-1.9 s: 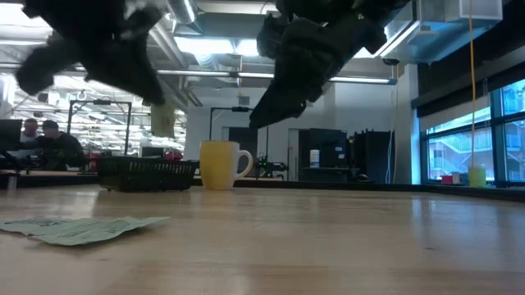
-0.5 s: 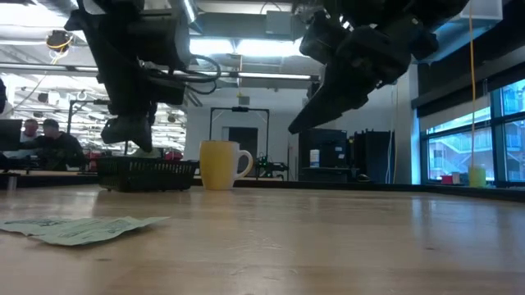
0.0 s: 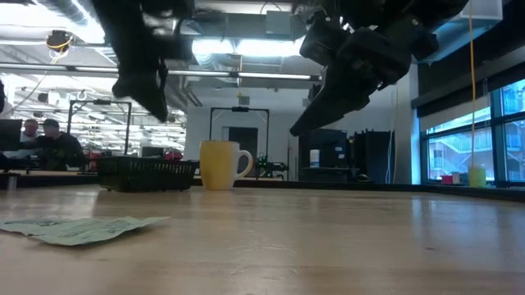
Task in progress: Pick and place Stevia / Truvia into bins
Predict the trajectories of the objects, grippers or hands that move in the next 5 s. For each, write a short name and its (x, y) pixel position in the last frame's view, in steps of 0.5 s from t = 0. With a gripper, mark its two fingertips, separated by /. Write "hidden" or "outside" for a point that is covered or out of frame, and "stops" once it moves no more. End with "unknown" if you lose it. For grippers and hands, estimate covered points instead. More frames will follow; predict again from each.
pale green sweetener packet: (38, 225) (38, 225) (38, 225) (46, 217) (86, 147) (124, 141) (152, 142) hidden hidden hidden hidden
robot's left gripper: (164, 117)/(163, 122) (158, 92)/(145, 89) (82, 184)/(57, 185) (46, 239)/(26, 243) (88, 147)/(88, 147) (149, 105)/(149, 105) (148, 137)/(148, 137) (141, 161)/(142, 161) (150, 142)/(152, 144) (207, 83)/(204, 79) (181, 124)/(159, 119)
robot's right gripper: (297, 129)/(293, 133) (301, 133)/(297, 137) (300, 132)/(296, 136) (300, 132)/(296, 136) (300, 132)/(296, 136) (300, 133)/(295, 136) (299, 133)/(295, 137) (299, 133)/(295, 137) (301, 135)/(297, 139) stops

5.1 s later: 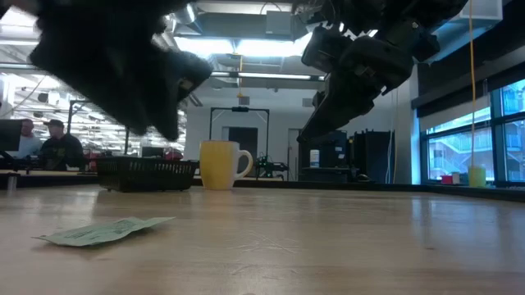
pale green sweetener packet: (102, 231) (107, 229) (104, 223) (143, 160) (163, 132) hidden hidden hidden hidden hidden hidden
robot's left gripper: (175, 136)/(148, 132) (150, 221)/(125, 226) (126, 231)/(125, 231) (168, 127)/(168, 127) (157, 134)/(157, 134) (148, 152)/(148, 152) (144, 163)/(144, 164) (152, 152)/(153, 153) (137, 171)/(139, 172) (150, 162)/(151, 163) (165, 114)/(166, 114)
robot's right gripper: (303, 137)/(299, 141) (303, 137)/(300, 141) (304, 138)/(300, 142) (299, 136)/(298, 141) (303, 141)/(300, 145) (301, 139)/(299, 143) (301, 139)/(299, 143) (301, 139)/(299, 143) (301, 139)/(299, 143) (301, 132)/(299, 137) (334, 75)/(328, 85)

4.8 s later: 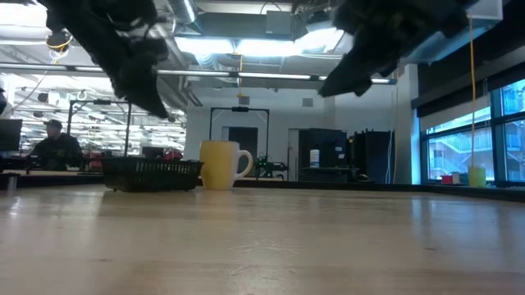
robot's left gripper: (164, 122)/(165, 121) (159, 149)/(160, 150) (152, 179)/(153, 180) (174, 129)/(175, 129) (181, 76)/(182, 75) (163, 76)/(163, 75) (151, 90)/(151, 89) (149, 97)/(149, 96) stops
robot's right gripper: (323, 87)/(319, 96) (336, 63)/(330, 74) (337, 63)/(331, 74) (362, 82)/(359, 87) (391, 80)/(387, 88) (413, 60)/(405, 69) (423, 54)/(414, 65) (416, 61)/(408, 71) (412, 82)/(405, 90) (408, 85)/(403, 91) (401, 88)/(400, 95)

